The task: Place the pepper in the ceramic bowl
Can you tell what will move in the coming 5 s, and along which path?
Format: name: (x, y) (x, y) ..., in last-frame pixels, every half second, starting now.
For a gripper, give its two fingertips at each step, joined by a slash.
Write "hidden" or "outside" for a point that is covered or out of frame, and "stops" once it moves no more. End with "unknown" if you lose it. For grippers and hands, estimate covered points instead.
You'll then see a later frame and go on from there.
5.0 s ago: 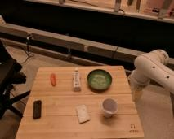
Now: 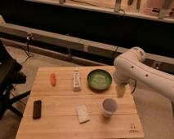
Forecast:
robot's right gripper: (119, 97)/(114, 78) (115, 95)/(107, 76) (111, 93)/(102, 74) (108, 91)/(97, 74) (103, 89)/(89, 74) (98, 88)/(84, 74) (95, 87)/(80, 74) (90, 86)/(75, 74) (88, 86)/(71, 75) (85, 85)/(69, 75) (82, 85)/(66, 76)

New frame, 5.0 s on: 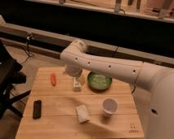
robot's right gripper: (82, 85)/(66, 76) (80, 85)/(63, 77) (78, 85)/(61, 77) (76, 84)/(60, 78) (75, 84)/(58, 78) (74, 84)/(57, 78) (72, 84)/(55, 79) (70, 83)/(53, 80) (69, 84)/(53, 81) (68, 84)/(52, 82) (68, 85)/(51, 84)

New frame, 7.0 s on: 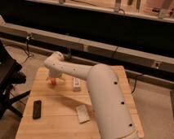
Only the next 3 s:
small red pepper: (53, 80) (53, 80) (53, 80) (52, 79) (52, 79) (53, 77) (53, 75)
robot's right gripper: (64, 82)/(48, 81) (61, 81)/(45, 82) (58, 82)/(47, 83) (54, 83)/(51, 83) (54, 82)/(52, 82) (55, 81)/(52, 81) (56, 78)/(53, 79)

